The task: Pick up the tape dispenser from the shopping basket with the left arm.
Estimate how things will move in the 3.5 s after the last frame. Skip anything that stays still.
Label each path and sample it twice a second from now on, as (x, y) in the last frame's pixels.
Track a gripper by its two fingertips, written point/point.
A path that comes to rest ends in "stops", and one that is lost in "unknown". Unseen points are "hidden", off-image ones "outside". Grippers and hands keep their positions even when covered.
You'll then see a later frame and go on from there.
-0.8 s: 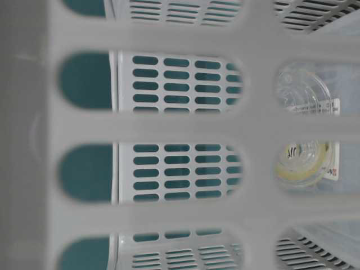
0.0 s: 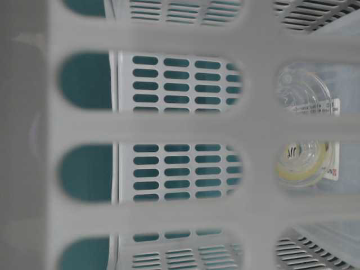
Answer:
clear tape dispenser with yellow tape: (300, 127) (300, 127) (300, 127) (300, 127) (212, 118) (95, 113) (60, 115) (66, 118)
black robot gripper: outside (101, 197)/(92, 189) (196, 169)/(186, 163) (293, 151)/(281, 144) (224, 143)/(213, 136) (86, 139)/(79, 132) (47, 138)/(40, 131) (51, 139)/(45, 132)

